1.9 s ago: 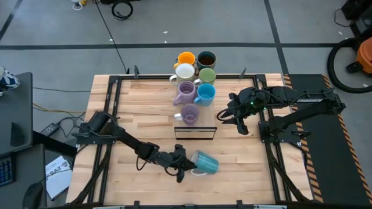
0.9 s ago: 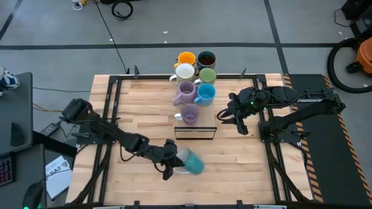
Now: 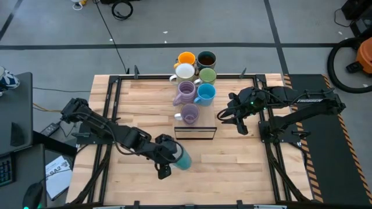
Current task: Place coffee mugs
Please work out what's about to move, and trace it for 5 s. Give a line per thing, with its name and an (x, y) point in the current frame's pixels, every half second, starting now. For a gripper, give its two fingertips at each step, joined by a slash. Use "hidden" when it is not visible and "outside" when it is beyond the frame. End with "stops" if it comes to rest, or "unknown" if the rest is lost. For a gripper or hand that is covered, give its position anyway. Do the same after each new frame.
teal mug with white interior: (180, 157) (181, 159) (182, 160) (182, 160) (183, 160) (182, 160) (182, 160) (182, 160) (188, 163) (190, 163) (192, 164)
robot's left gripper: (176, 160)/(176, 161) (178, 163)/(178, 163) (178, 163)/(179, 164) (180, 163)/(180, 165) (182, 162)/(183, 168) (180, 161)/(181, 168) (163, 151)/(164, 157) (168, 151)/(169, 157) (177, 156)/(178, 162) (180, 159)/(182, 165) (180, 159)/(181, 165)
robot's right gripper: (222, 123)/(221, 119) (222, 123)/(221, 119) (222, 123)/(221, 119) (222, 123)/(221, 119) (222, 123)/(221, 119) (217, 124)/(216, 120) (205, 144)/(203, 139) (202, 166)/(199, 161) (196, 169)/(193, 164) (202, 175)/(199, 171) (201, 173)/(199, 168)

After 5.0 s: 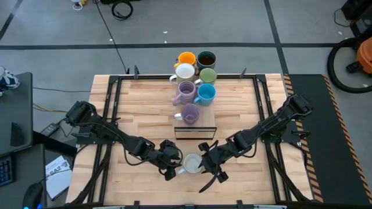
teal mug with white interior: (192, 164) (192, 163) (192, 163) (196, 163) (199, 161) (203, 156) (206, 157) (208, 157) (210, 152) (216, 139) (219, 119)
robot's left gripper: (180, 159)/(181, 165) (180, 159)/(181, 165) (182, 160)/(183, 166) (185, 158)/(186, 164) (187, 157)/(188, 162) (187, 157)/(188, 162) (186, 159)/(188, 165) (185, 164)/(186, 170) stops
robot's right gripper: (201, 173)/(199, 168) (202, 169)/(200, 165) (200, 171)/(198, 166) (203, 171)/(201, 166) (207, 168)/(205, 164) (208, 165)/(207, 162) (209, 165)/(208, 164) (215, 166)/(215, 165) (219, 162)/(218, 161) (226, 148)/(226, 147) (229, 126)/(229, 125)

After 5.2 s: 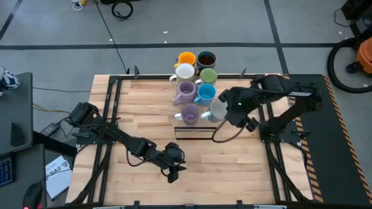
teal mug with white interior: (218, 111) (214, 114) (211, 115) (209, 115) (207, 114) stops
robot's right gripper: (227, 120)/(226, 119) (223, 122)/(222, 121) (221, 122)/(220, 121) (218, 123)/(218, 122) (215, 121)/(213, 119) (215, 121)/(213, 119) (212, 121)/(209, 117) (212, 121)/(209, 117) (212, 121)/(207, 116) (211, 117)/(206, 112) (224, 103)/(221, 96)

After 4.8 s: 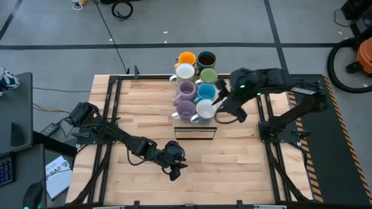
robot's left gripper: (186, 160)/(187, 166) (186, 160)/(187, 166) (186, 160)/(188, 166) (186, 160)/(188, 166) (186, 160)/(188, 166) (187, 160)/(188, 166) (187, 160)/(188, 166) (189, 160)/(190, 166) (195, 140)/(195, 147) (165, 114)/(165, 122) (141, 106)/(141, 114)
robot's right gripper: (215, 113)/(211, 107) (243, 100)/(241, 92) (243, 112)/(241, 106) (239, 117)/(238, 111) (243, 118)/(242, 113) (241, 119)/(239, 114) (234, 118)/(234, 112) (231, 119)/(231, 114) stops

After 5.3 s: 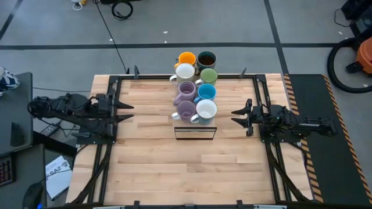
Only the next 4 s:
robot's left gripper: (135, 108)/(135, 115) (133, 113)/(133, 120) (139, 118)/(139, 125) (143, 120)/(143, 127) (145, 119)/(145, 125) (145, 116)/(145, 123) stops

